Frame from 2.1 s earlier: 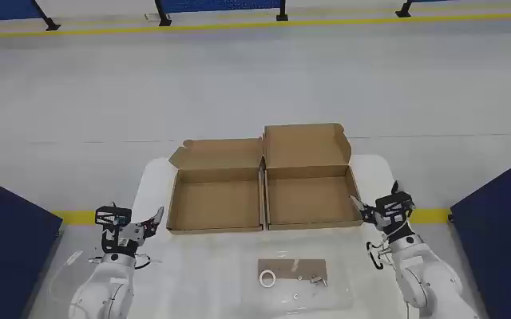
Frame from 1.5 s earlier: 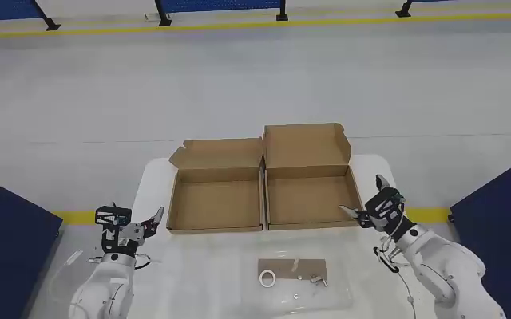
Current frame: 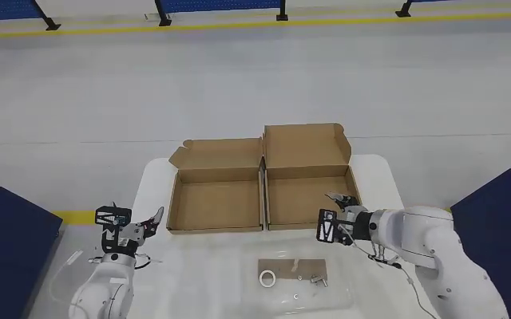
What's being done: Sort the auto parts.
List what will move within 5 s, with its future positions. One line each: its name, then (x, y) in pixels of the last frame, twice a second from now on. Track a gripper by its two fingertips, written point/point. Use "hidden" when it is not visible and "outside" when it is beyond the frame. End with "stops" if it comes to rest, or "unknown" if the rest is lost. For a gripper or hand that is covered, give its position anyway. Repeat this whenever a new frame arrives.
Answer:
robot's right gripper: (324, 243)/(331, 191) (321, 252)/(321, 200) (321, 255)/(311, 204) (320, 255)/(308, 204) (325, 258)/(309, 208) (323, 263)/(307, 213) (328, 277)/(311, 225) (325, 284)/(311, 230) (325, 297)/(311, 243) (325, 302)/(312, 248) (324, 304)/(312, 253)

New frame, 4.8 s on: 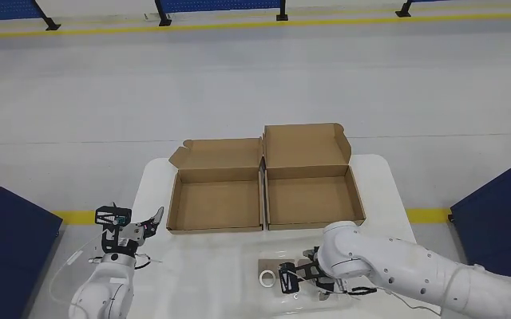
robot's right gripper: (324, 302)/(312, 250) (323, 305)/(311, 254) (323, 305)/(311, 255) (324, 307)/(310, 257) (325, 308)/(310, 259) (318, 292)/(313, 272) (318, 291)/(312, 267) (320, 290)/(315, 268) (317, 281)/(316, 277) (317, 278)/(317, 273) (316, 277)/(316, 272)

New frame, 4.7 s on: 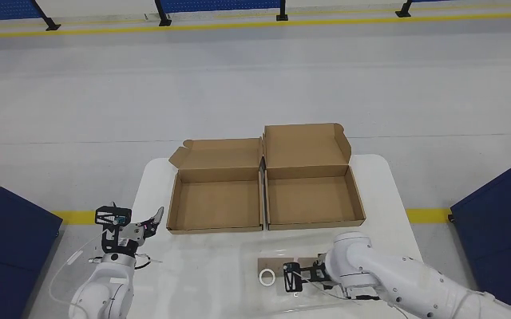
small silver metal part: (319, 276) (319, 275) (319, 274) (319, 272) (317, 264) (315, 257) (317, 253) (325, 256) (334, 259) (343, 257) (354, 248)
robot's right gripper: (317, 276)/(317, 272) (314, 276)/(314, 272) (314, 270)/(314, 266) (316, 272)/(316, 267) (310, 264)/(309, 260) (311, 258)/(309, 254) (322, 246)/(320, 242) (330, 241)/(327, 237) (330, 245)/(325, 241) (347, 242)/(338, 239) (348, 237)/(339, 234)

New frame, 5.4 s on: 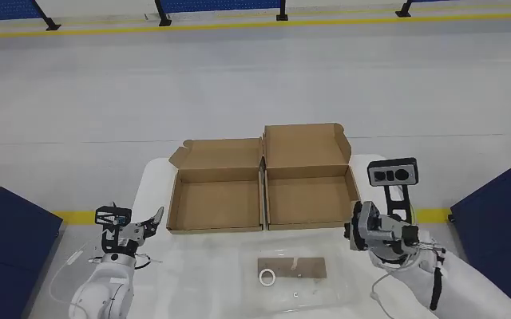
small silver metal part: (378, 234) (379, 229) (402, 218) (369, 221) (382, 215) (401, 213) (402, 215) (427, 217) (433, 215) (433, 227) (416, 228)
robot's right gripper: (373, 222)/(363, 221) (375, 218)/(364, 219) (396, 208)/(385, 210) (367, 209)/(357, 210) (376, 205)/(365, 206) (398, 202)/(387, 203) (389, 208)/(378, 209) (419, 207)/(407, 208) (427, 206)/(414, 207) (426, 217)/(414, 218) (425, 219)/(413, 220)

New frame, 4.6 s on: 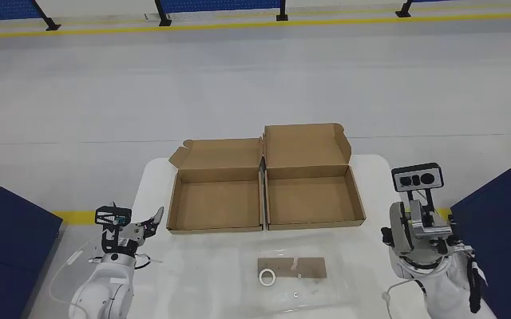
small silver metal part: (433, 230) (411, 227) (390, 225) (358, 216) (340, 219) (335, 214) (325, 190) (314, 179) (317, 179) (320, 184) (323, 188)
robot's right gripper: (426, 219)/(414, 220) (414, 215)/(403, 216) (387, 216)/(378, 216) (359, 210)/(353, 210) (338, 218)/(336, 217) (335, 212)/(335, 212) (325, 184)/(327, 184) (315, 176)/(317, 175) (320, 174)/(322, 174) (320, 182)/(323, 182) (320, 186)/(323, 186)

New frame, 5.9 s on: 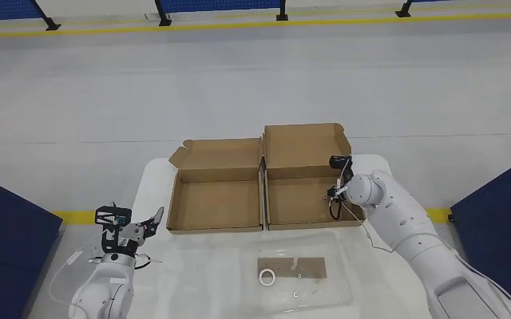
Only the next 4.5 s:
robot's right gripper: (329, 194)/(332, 195) (328, 195)/(331, 196) (316, 191)/(343, 192) (312, 188)/(347, 190) (309, 185)/(344, 178) (311, 193)/(345, 181) (303, 213)/(330, 182) (302, 234)/(325, 198) (295, 273)/(308, 226) (300, 283)/(309, 234)

